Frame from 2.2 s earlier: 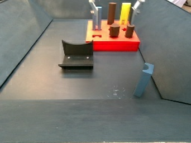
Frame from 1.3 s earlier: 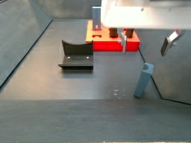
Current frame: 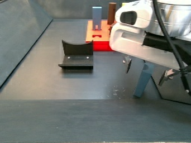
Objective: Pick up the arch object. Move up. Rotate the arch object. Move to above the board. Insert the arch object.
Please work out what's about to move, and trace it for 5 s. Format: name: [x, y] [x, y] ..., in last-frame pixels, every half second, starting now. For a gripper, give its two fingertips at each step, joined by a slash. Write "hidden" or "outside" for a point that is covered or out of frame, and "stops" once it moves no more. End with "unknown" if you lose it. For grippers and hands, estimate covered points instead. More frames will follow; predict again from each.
blue arch-shaped peg: [144, 80] [142, 78] [143, 79] [144, 78] [143, 61] [134, 39] [127, 17] [123, 7] [124, 6] [125, 7] [124, 20]
gripper: [129, 72]/[158, 83] [137, 73]/[150, 78] [138, 75]/[152, 79] [139, 73]/[153, 78] [143, 61]/[158, 66] [129, 35]/[143, 39] [121, 5]/[134, 8] outside/[132, 0] outside outside [119, 14]/[130, 14]

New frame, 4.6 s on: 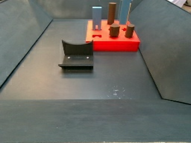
blue arch-shaped peg: [125, 7] [123, 23] [121, 37] [120, 46] [119, 47] stops
gripper: outside/[133, 0] [118, 18]/[130, 18] [116, 34]/[126, 34] [114, 46]/[124, 46] [110, 46]/[128, 46] [109, 37]/[131, 38] [110, 28]/[134, 30] [111, 27]/[134, 32] [113, 25]/[132, 33] [116, 24]/[129, 34] [119, 24]/[126, 35]

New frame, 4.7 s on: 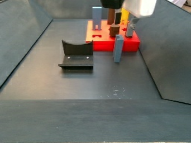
blue arch-shaped peg: [118, 48] [118, 48] [118, 48] [118, 48] [119, 35] [121, 19] [123, 6] hidden hidden hidden hidden
gripper: [117, 24]/[128, 34] [120, 24]/[125, 35] [119, 35]/[123, 47] [118, 45]/[120, 50] [119, 32]/[121, 37] [122, 16]/[124, 20] outside outside outside outside outside

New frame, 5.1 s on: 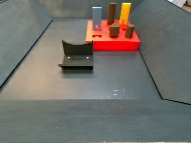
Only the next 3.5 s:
blue arch-shaped peg: hidden hidden hidden hidden hidden [90, 7] [93, 18] [96, 23]
gripper: outside outside outside outside outside outside [90, 17]/[99, 17] [90, 23]/[99, 22]

